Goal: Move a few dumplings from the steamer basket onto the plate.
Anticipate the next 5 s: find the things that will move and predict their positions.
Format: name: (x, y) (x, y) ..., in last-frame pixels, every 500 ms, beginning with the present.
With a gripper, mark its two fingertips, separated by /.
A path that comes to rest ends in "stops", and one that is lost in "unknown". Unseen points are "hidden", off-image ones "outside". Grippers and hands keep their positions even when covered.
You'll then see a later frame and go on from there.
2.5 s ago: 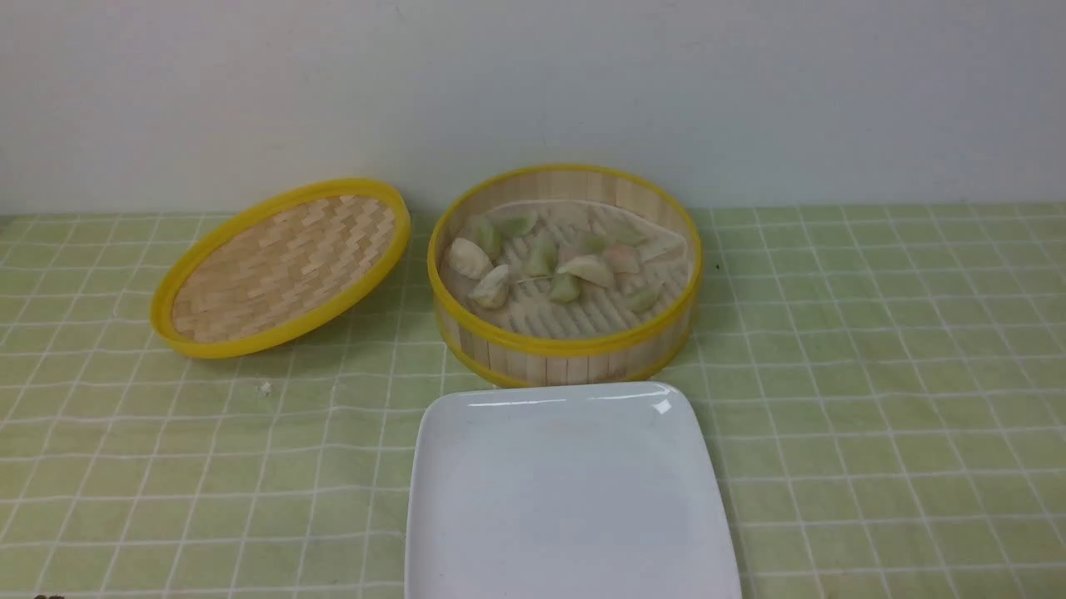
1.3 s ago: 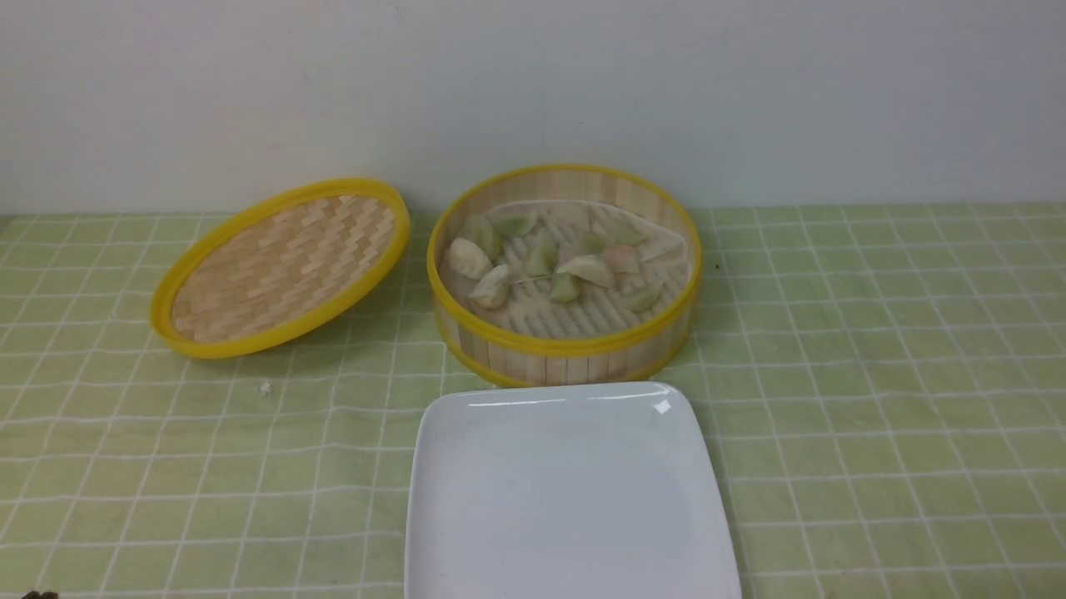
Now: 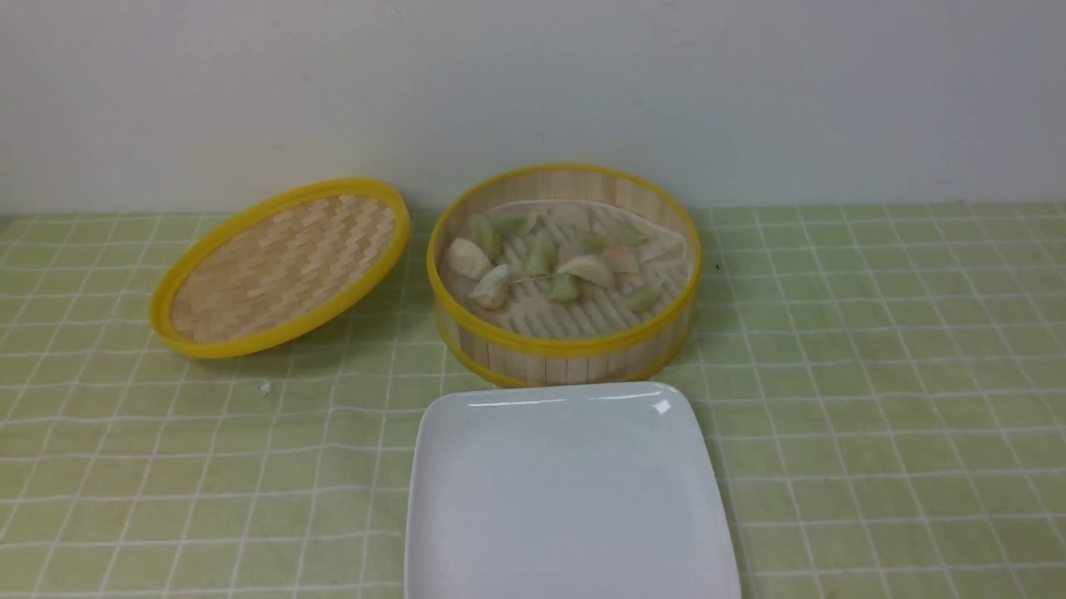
white dumpling: (491, 286) (491, 286) (491, 286) (491, 286) hidden hidden (536, 221) (506, 448) (515, 489) (523, 481) (523, 481)
robot's left gripper: outside (201, 433)/(201, 433) (375, 277)/(375, 277) (474, 248)/(484, 252) (476, 288)/(513, 309) (467, 254)/(489, 265) (488, 225)/(515, 232) (507, 445)/(531, 457) (498, 446)/(541, 468) (443, 263)/(443, 263) (272, 281)/(272, 281)
robot's right gripper: outside outside (1041, 414)/(1041, 414) (1026, 400)/(1026, 400) (1022, 401)/(1022, 401) (1020, 403)/(1020, 403) (1017, 419)/(1017, 419) (1016, 422)/(1016, 422) (982, 337)/(982, 337) (762, 200)/(763, 200) (600, 231)/(627, 217)

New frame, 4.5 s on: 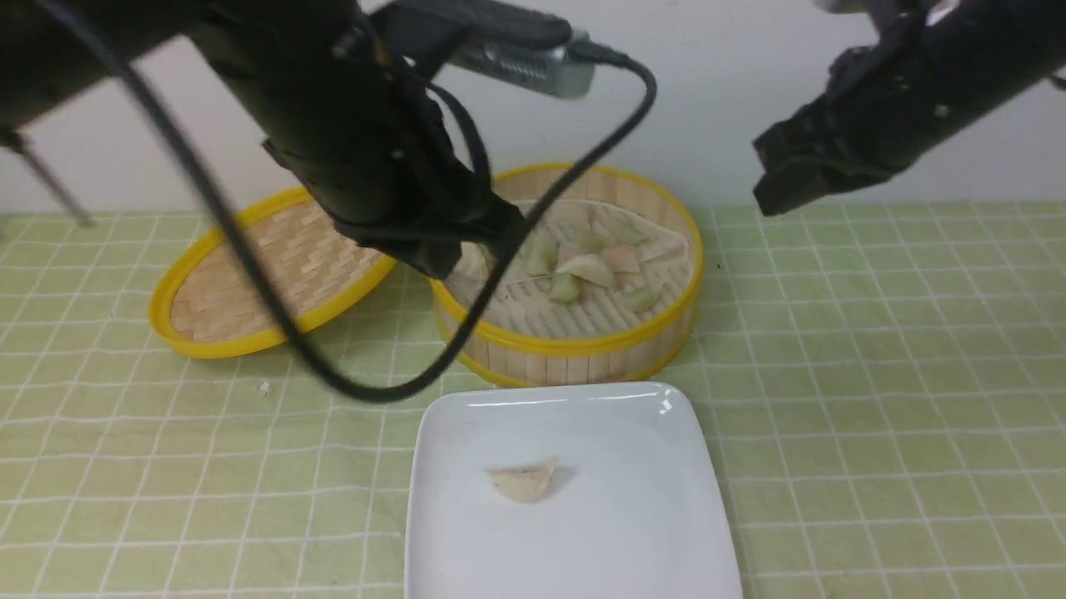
white dumpling: (586, 270) (586, 270) hidden hidden hidden (608, 459) (598, 477) (599, 483) stops
robot's left gripper: (443, 263)/(443, 263) (272, 281)/(272, 281) (157, 306)/(157, 306) (138, 309)/(138, 309) (137, 309)/(137, 309) (137, 309)/(137, 309) (137, 310)/(137, 310) (137, 310)/(137, 310) (137, 310)/(137, 310) (148, 283)/(148, 283) (51, 356)/(51, 356)
robot's right gripper: (762, 200)/(763, 200) (600, 231)/(627, 217) (569, 268)/(596, 251) (596, 271)/(612, 261) (618, 214)/(635, 206) (612, 344)/(629, 336) (576, 442)/(611, 429) (607, 282)/(617, 279) outside outside outside

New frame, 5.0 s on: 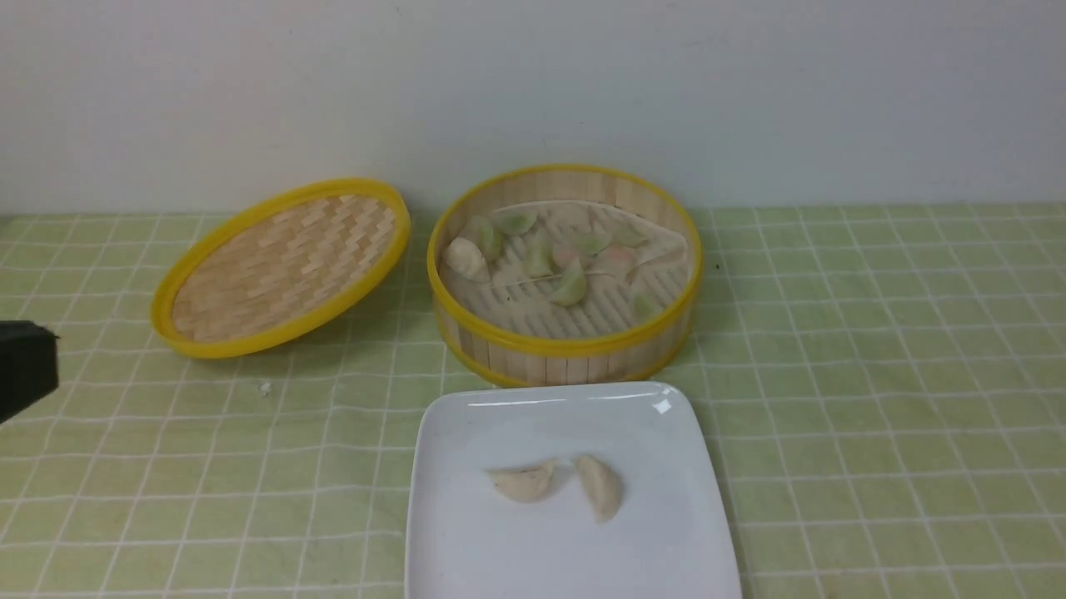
robot's left gripper: (51, 356)/(51, 356) (11, 447)/(11, 447) (22, 455)/(22, 455) (45, 585)/(45, 585) outside stops

